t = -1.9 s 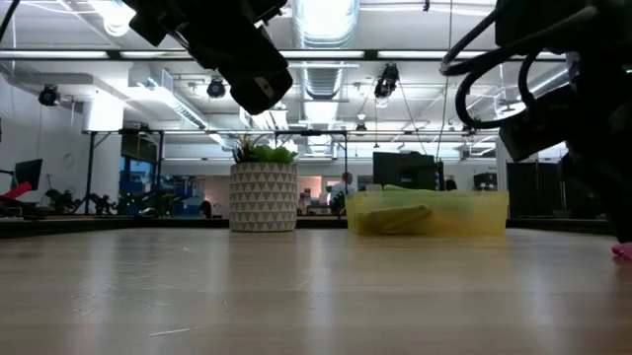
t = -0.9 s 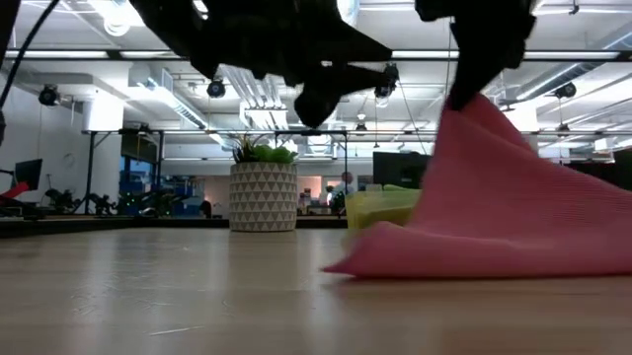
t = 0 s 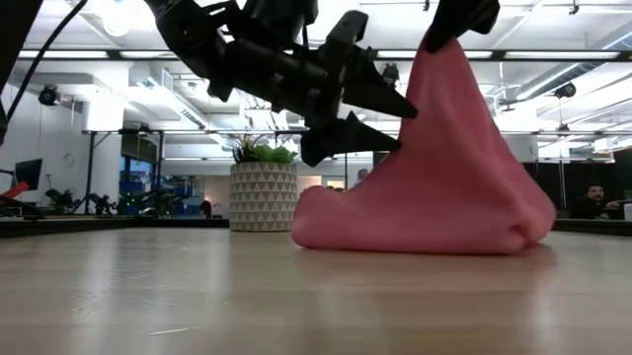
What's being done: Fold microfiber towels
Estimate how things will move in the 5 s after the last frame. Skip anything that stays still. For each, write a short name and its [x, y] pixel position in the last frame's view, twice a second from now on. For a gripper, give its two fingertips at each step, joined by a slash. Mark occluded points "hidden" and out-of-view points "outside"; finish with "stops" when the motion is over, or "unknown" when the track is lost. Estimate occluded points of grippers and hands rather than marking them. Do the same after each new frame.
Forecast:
pink microfiber towel: [441, 180] [447, 178] [430, 166] [417, 157] [416, 154] [405, 146] [351, 104] [286, 15] [370, 223] stops
robot's left gripper: [395, 144]/[411, 115] [382, 136]/[397, 119] [370, 192]/[368, 177] [352, 201]/[346, 191] [335, 175]/[334, 173] [274, 122]/[274, 122] [193, 16]/[193, 16] [199, 2]/[199, 2] [258, 159]/[258, 159] [242, 170]/[242, 170] [211, 195]/[211, 195]
robot's right gripper: [430, 53]/[430, 53] [431, 53]/[431, 53] [427, 28]/[427, 28] [437, 3]/[437, 3] [458, 26]/[458, 26] [445, 34]/[445, 34] outside [508, 1]/[508, 1] [459, 157]/[459, 157] [457, 140]/[457, 140] [518, 191]/[518, 191]

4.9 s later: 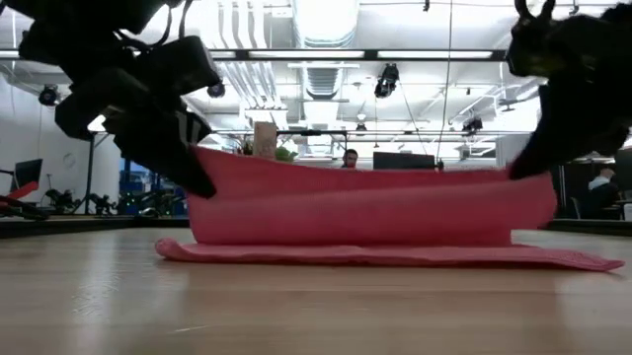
pink microfiber towel: [373, 219] [377, 229] [382, 239] [383, 248] [383, 249] [321, 251] [315, 255] [311, 256] [311, 256] [318, 253] [324, 249]
robot's left gripper: [213, 191]/[213, 191] [197, 199]/[197, 199] [187, 197]/[169, 191] [209, 139]/[203, 135] [239, 232]/[239, 232] [199, 254]/[199, 254] [192, 129]/[192, 129] [135, 194]/[132, 194] [176, 243]/[140, 260] [204, 238]/[169, 260] [194, 300]/[161, 319]
robot's right gripper: [512, 179]/[512, 179] [545, 254]/[545, 254] [542, 179]/[542, 199] [520, 184]/[524, 196] [526, 223]/[526, 224] [461, 249]/[461, 249] [399, 182]/[399, 182] [393, 107]/[391, 115] [274, 250]/[271, 238] [321, 291]/[310, 257] [302, 286]/[308, 267]

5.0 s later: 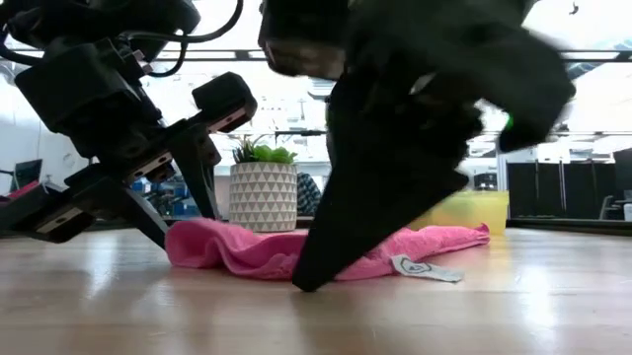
pink microfiber towel: [324, 249] [295, 222] [271, 194] [285, 179] [365, 211] [388, 232] [401, 240] [404, 243] [405, 235] [399, 229] [382, 230]
robot's left gripper: [194, 300]/[161, 319] [184, 283]/[182, 284] [99, 167]/[99, 167] [125, 113]/[125, 113] [160, 131]/[160, 131] [195, 129]/[195, 129] [290, 145]/[283, 142] [354, 204]/[352, 189] [342, 164]/[342, 163] [309, 191]/[309, 191] [309, 191]/[309, 191]
robot's right gripper: [302, 286]/[308, 267] [303, 275]/[303, 275] [371, 150]/[371, 150] [391, 107]/[391, 107] [408, 142]/[408, 143] [391, 191]/[391, 191] [406, 210]/[406, 210] [411, 214]/[411, 214] [423, 204]/[423, 204] [417, 196]/[417, 196] [401, 205]/[402, 206]

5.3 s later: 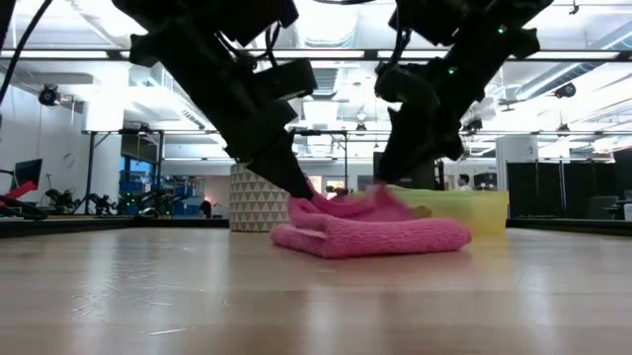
pink microfiber towel: [367, 229] [350, 234] [336, 229] [325, 228] [314, 227] [315, 228] [316, 230] [311, 230] [305, 230] [300, 230] [299, 230]
robot's left gripper: [308, 194]/[308, 194] [284, 218]/[284, 218] [268, 200]/[268, 200] [267, 177]/[267, 177] [266, 190]/[267, 192] [271, 184]/[275, 183] [252, 238]/[252, 237] [265, 195]/[265, 195] [266, 228]/[266, 228] [231, 245]/[231, 245] [232, 173]/[232, 173]
robot's right gripper: [381, 181]/[385, 183] [374, 175]/[374, 182] [384, 247]/[381, 245] [368, 195]/[368, 197] [330, 196]/[333, 198] [312, 222]/[317, 223] [317, 233]/[324, 232] [315, 191]/[321, 192] [328, 228]/[328, 228] [320, 199]/[320, 199] [320, 203]/[320, 203]

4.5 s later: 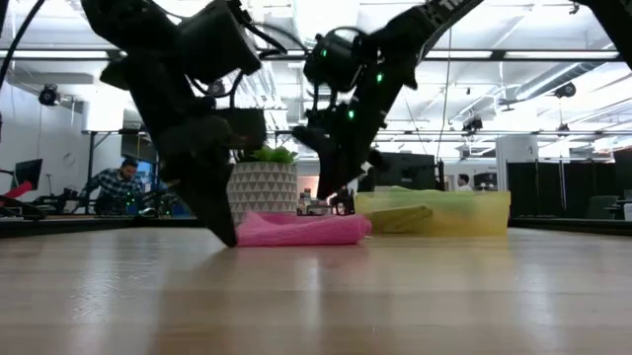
pink microfiber towel: [300, 230] [299, 230] [295, 231] [283, 234] [282, 235] [284, 235] [284, 235] [281, 235] [279, 234] [288, 233] [323, 227]
robot's left gripper: [231, 245]/[231, 245] [232, 173]/[232, 173] [239, 241]/[239, 241] [216, 199]/[216, 199] [217, 233]/[217, 233] [230, 179]/[230, 179] [283, 171]/[283, 171] [280, 197]/[292, 190] [258, 220]/[266, 223] [228, 250]/[231, 259] [242, 236]/[242, 236]
robot's right gripper: [320, 199]/[320, 199] [320, 203]/[320, 203] [344, 232]/[344, 232] [322, 176]/[322, 176] [311, 230]/[311, 230] [305, 173]/[305, 173] [368, 218]/[348, 217] [379, 228]/[351, 223] [346, 190]/[320, 183] [355, 248]/[342, 241] [419, 200]/[419, 200]

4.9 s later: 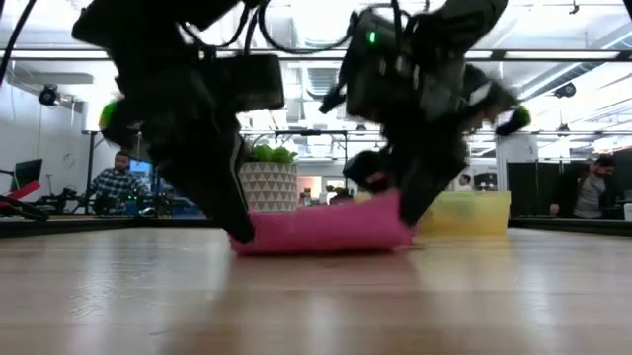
pink microfiber towel: [324, 228] [321, 226] [318, 224] [316, 222] [314, 219] [312, 215] [310, 215] [309, 218] [308, 220] [308, 220] [308, 229]
robot's left gripper: [242, 241]/[242, 241] [232, 177]/[232, 177] [223, 194]/[223, 194] [221, 195]/[221, 195] [251, 168]/[251, 168] [250, 206]/[250, 206] [263, 200]/[263, 200] [269, 200]/[269, 200] [271, 170]/[249, 171] [280, 158]/[261, 162] [273, 217]/[257, 225]
robot's right gripper: [402, 231]/[401, 231] [417, 153]/[417, 154] [443, 149]/[424, 168] [357, 194]/[354, 199] [370, 264]/[370, 264] [355, 250]/[354, 250] [374, 188]/[374, 188] [322, 117]/[322, 117] [298, 156]/[298, 156] [298, 164]/[308, 172] [303, 211]/[320, 214]

